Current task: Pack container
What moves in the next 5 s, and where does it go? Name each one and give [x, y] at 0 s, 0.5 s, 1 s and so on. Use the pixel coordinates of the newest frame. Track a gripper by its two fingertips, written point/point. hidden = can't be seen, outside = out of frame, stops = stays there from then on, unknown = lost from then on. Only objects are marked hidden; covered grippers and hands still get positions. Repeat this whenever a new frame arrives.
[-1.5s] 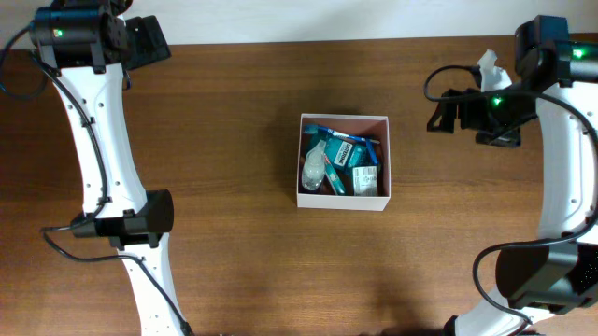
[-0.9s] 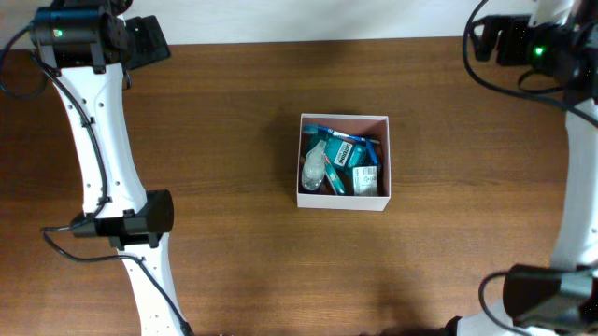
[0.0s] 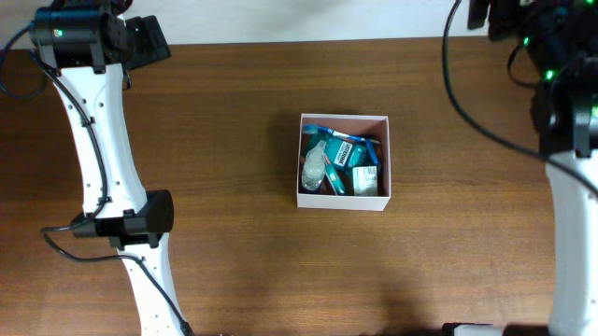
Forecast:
robot's right gripper: outside [474, 24]/[554, 5] [441, 117]/[505, 106] [428, 181]/[487, 170] [427, 196]/[486, 186] [419, 200]/[474, 189] [410, 211]/[460, 200] stops

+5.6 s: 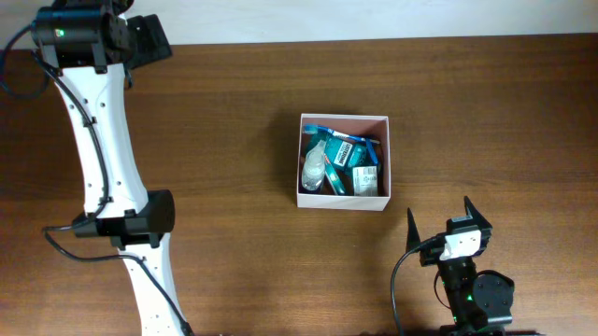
robot's left gripper: [107, 61]/[159, 44] [94, 15]/outside [90, 86]/[149, 69] [106, 161]/[160, 143] [128, 190]/[183, 185] [125, 198]/[182, 193] [119, 206]/[178, 200] [138, 212]/[191, 209] [144, 215]/[196, 214] stops

